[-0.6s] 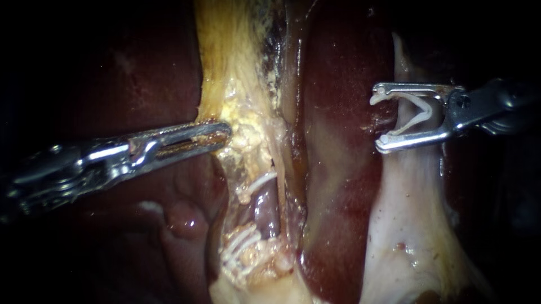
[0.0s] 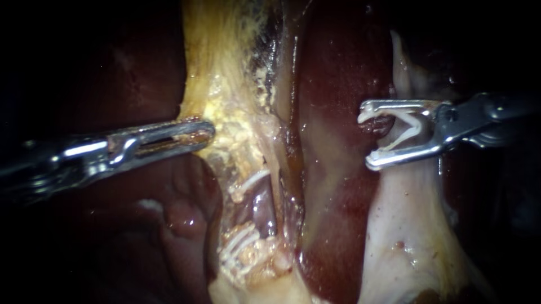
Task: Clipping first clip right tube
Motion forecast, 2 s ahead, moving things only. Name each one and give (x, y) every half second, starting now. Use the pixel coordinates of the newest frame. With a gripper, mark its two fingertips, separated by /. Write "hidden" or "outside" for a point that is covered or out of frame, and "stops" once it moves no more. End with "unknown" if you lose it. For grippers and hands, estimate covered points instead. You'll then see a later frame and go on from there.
white surgical clip: (392, 132) (315, 198) (295, 209) (281, 233) (272, 247)
yellowish gallbladder: (232, 79) (218, 79) stops
left gripper: (214, 127)/(212, 137) (186, 129)/(184, 139) stops
right gripper: (361, 106)/(368, 164) (287, 181)/(298, 230) (269, 195)/(280, 236) (252, 223)/(267, 262) (242, 239)/(260, 277)

